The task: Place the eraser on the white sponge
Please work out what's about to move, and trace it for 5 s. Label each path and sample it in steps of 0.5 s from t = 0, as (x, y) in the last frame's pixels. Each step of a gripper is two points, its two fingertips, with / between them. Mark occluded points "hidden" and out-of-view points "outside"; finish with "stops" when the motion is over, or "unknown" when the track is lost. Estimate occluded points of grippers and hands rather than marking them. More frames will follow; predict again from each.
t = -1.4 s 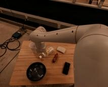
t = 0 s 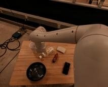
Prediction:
robot's right gripper: (38, 57)/(48, 56) (38, 57)/(48, 56) (43, 57)/(54, 56) (53, 58)/(63, 58) (59, 60)/(68, 61) (61, 61)/(70, 63) (62, 63)/(71, 66) (63, 64)/(71, 68) (63, 64)/(72, 68) (64, 65)/(69, 66) (66, 64)/(67, 65)

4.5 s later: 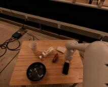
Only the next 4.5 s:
black rectangular eraser: (66, 68) (66, 67) (66, 61) (65, 53) (64, 48) (63, 48) (62, 48) (61, 48) stops
robot's right gripper: (64, 65)/(69, 66) (66, 64)/(67, 65) (66, 59)/(67, 59) (65, 51)/(65, 51) (64, 46)/(64, 46) (63, 46)/(64, 46) (62, 46)/(62, 46) (58, 46)/(63, 46) (57, 46)/(65, 45) (57, 46)/(65, 45)

